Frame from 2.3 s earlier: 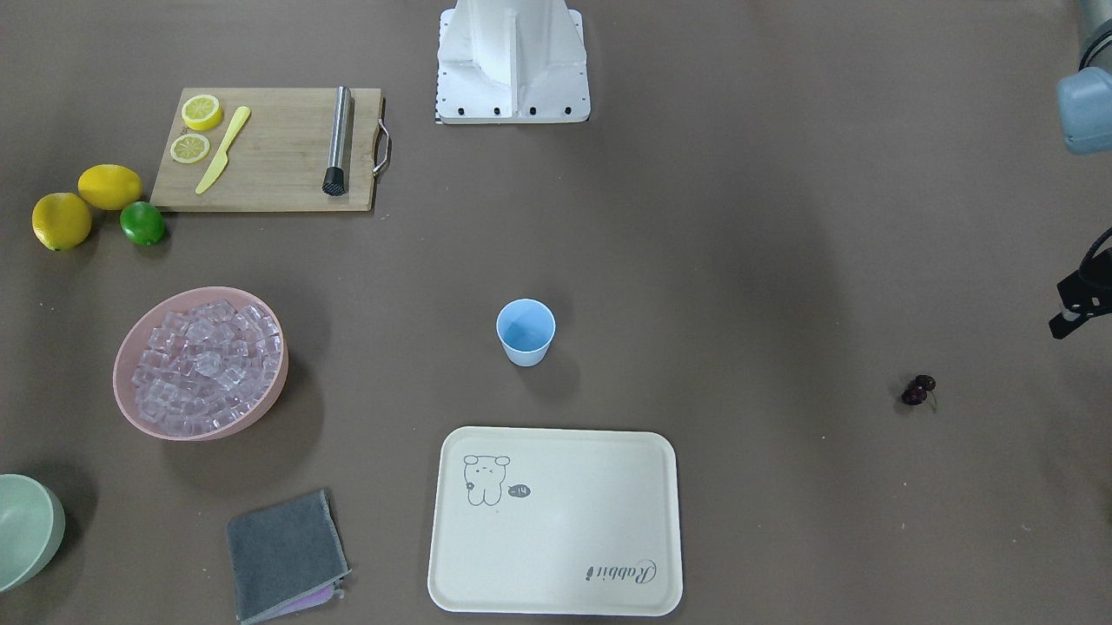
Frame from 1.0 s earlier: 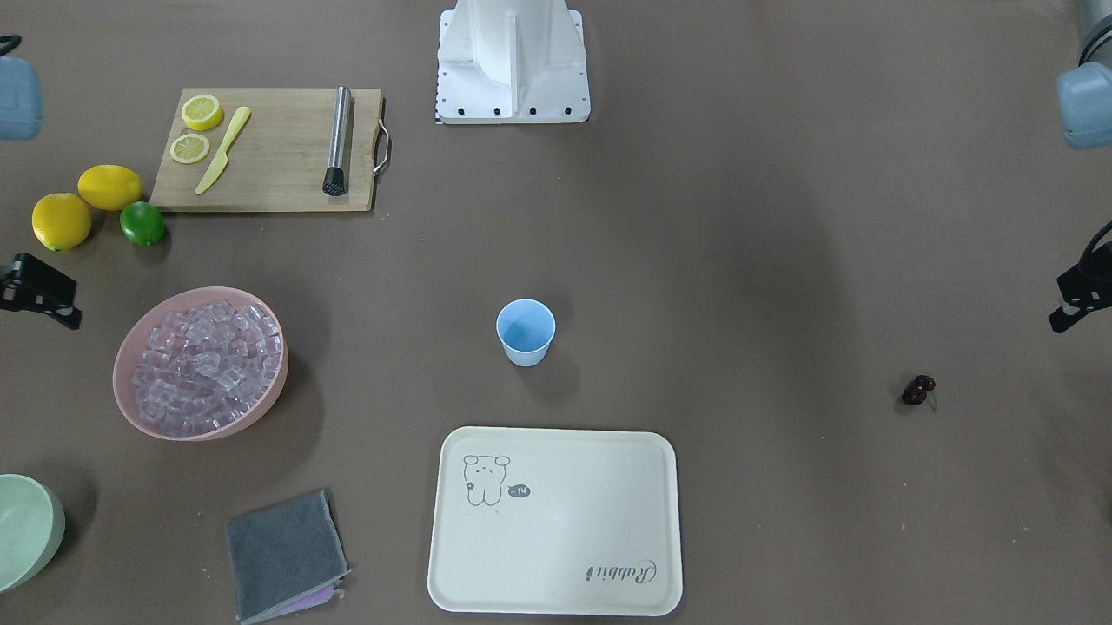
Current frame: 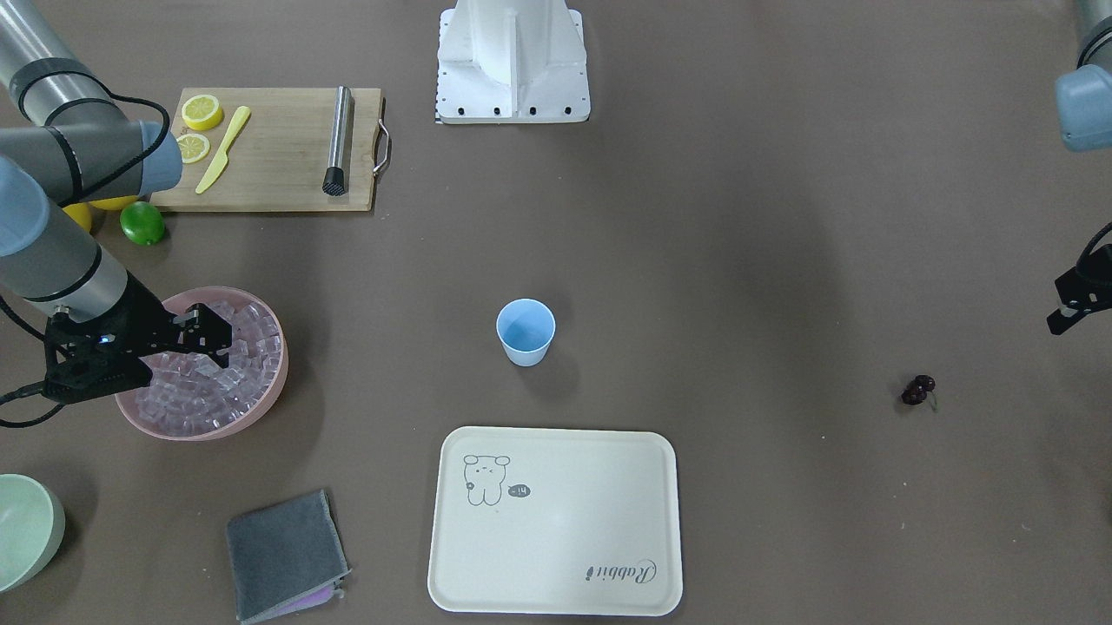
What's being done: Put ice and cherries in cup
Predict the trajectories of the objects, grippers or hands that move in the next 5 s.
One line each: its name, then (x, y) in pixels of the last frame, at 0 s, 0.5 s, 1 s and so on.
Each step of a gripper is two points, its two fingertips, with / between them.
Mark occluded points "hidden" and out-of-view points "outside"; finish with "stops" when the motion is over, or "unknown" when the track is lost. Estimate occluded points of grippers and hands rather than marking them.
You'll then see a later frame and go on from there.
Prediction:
clear ice cube: (208, 363) (208, 363) (208, 363) (208, 363) (207, 364) (214, 362) (277, 354) (422, 344) hidden (526, 344) (526, 343)
robot's right gripper: (223, 365)/(151, 382) (247, 362)/(176, 380) (247, 360)/(182, 376) (238, 362)/(188, 375) (225, 363)/(196, 370) (223, 362)/(204, 366) (275, 358)/(255, 362) (461, 339)/(441, 341) (538, 331)/(519, 333) (543, 335)/(519, 338) (532, 328)/(463, 336)

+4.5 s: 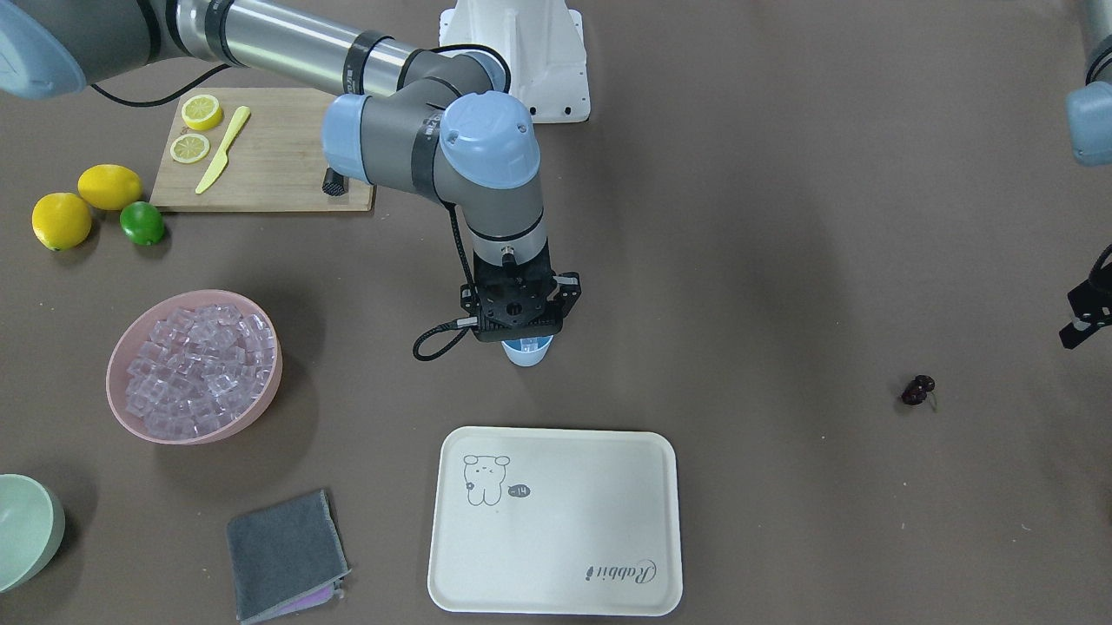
robot's right gripper: (543, 335)/(519, 338) (532, 328)/(463, 336) (374, 362)/(300, 377) (295, 373)/(220, 396) (244, 373)/(170, 402) (245, 370)/(175, 399) (252, 364)/(185, 393) (251, 370)/(208, 389) (243, 375)/(214, 387) (244, 371)/(219, 381) (349, 358)/(322, 366)

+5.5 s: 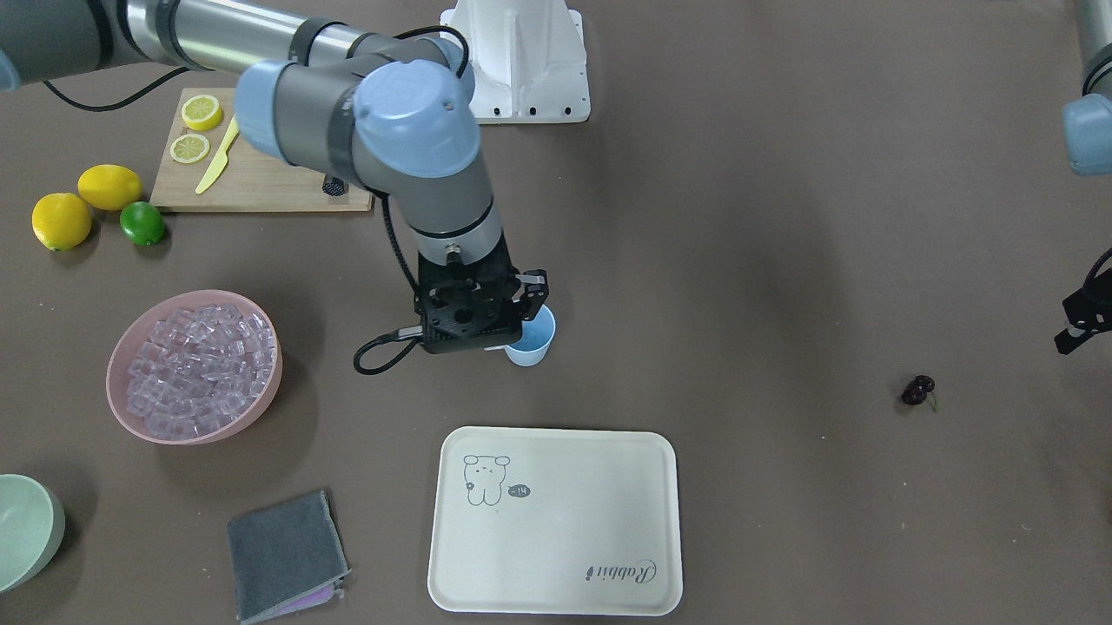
robot's right gripper: (508, 339)/(481, 343) (541, 322)/(516, 325) (537, 321)/(511, 324) (547, 322)/(476, 330) (379, 328)/(305, 343) (262, 328)/(187, 345) (222, 341)/(145, 359) (225, 330)/(153, 349) (232, 324)/(163, 343) (227, 328)/(168, 344) (225, 331)/(172, 346)

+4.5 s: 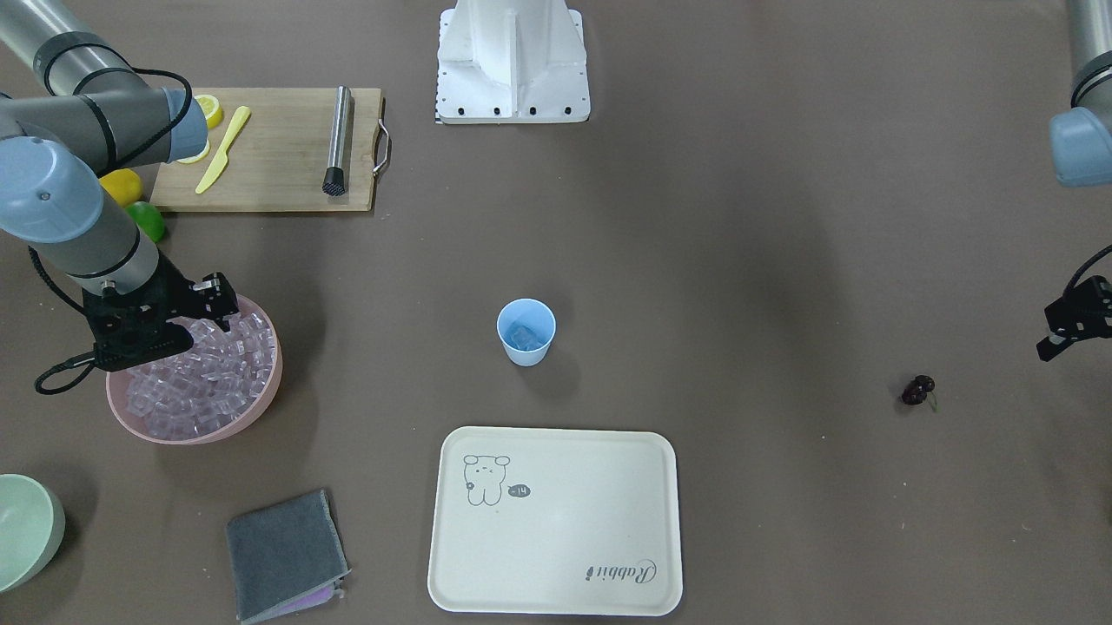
clear ice cube: (200, 335) (200, 335) (200, 335) (200, 334) (212, 332) (280, 326) hidden hidden hidden (526, 335) (528, 336)
robot's right gripper: (227, 328)/(168, 344) (225, 331)/(172, 346) (221, 333)/(177, 346) (215, 335)/(185, 344) (210, 334)/(188, 341) (251, 328)/(225, 334) (438, 322)/(412, 325) (514, 337)/(491, 340) (531, 327)/(510, 330) (532, 330)/(506, 334) (545, 326)/(475, 336)

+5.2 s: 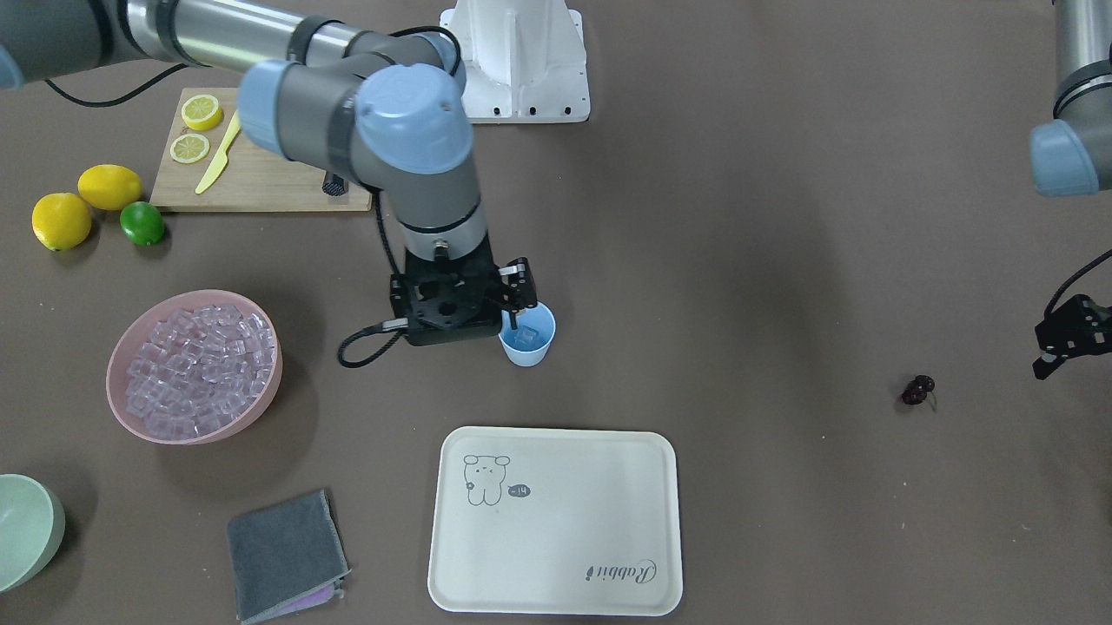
dark cherries: (917, 389) (917, 389) (917, 389) (917, 389) (917, 389) (917, 389) (917, 389) (926, 390) (922, 389) (796, 371) (673, 349)
robot's left gripper: outside/(1039, 374) (1027, 406)/(950, 379) (998, 409)/(927, 383) (972, 407)/(904, 384) (981, 402)/(917, 385) (947, 404)/(887, 388) (943, 400)/(888, 387) (931, 399)/(895, 390) (936, 399)/(923, 396) (876, 407)/(862, 403) (661, 352)/(651, 349)
robot's right gripper: (510, 327)/(437, 337) (214, 321)/(129, 346) outside outside outside outside outside outside stops

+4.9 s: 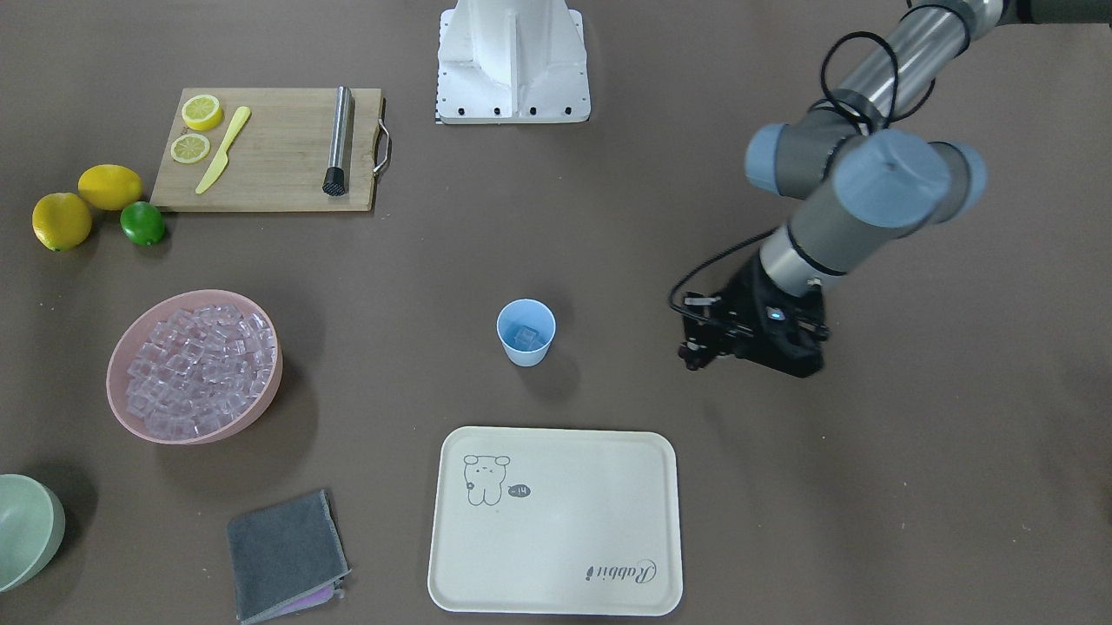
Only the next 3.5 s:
dark cherries: (693, 356) (584, 319) (515, 301) (517, 318) (519, 335) stops
robot's left gripper: (704, 365)/(692, 361) (539, 308)/(529, 304) (524, 313)/(514, 310) (540, 338)/(530, 335) (581, 345)/(525, 325) (767, 366)/(709, 355) (1076, 369)/(1011, 366) outside

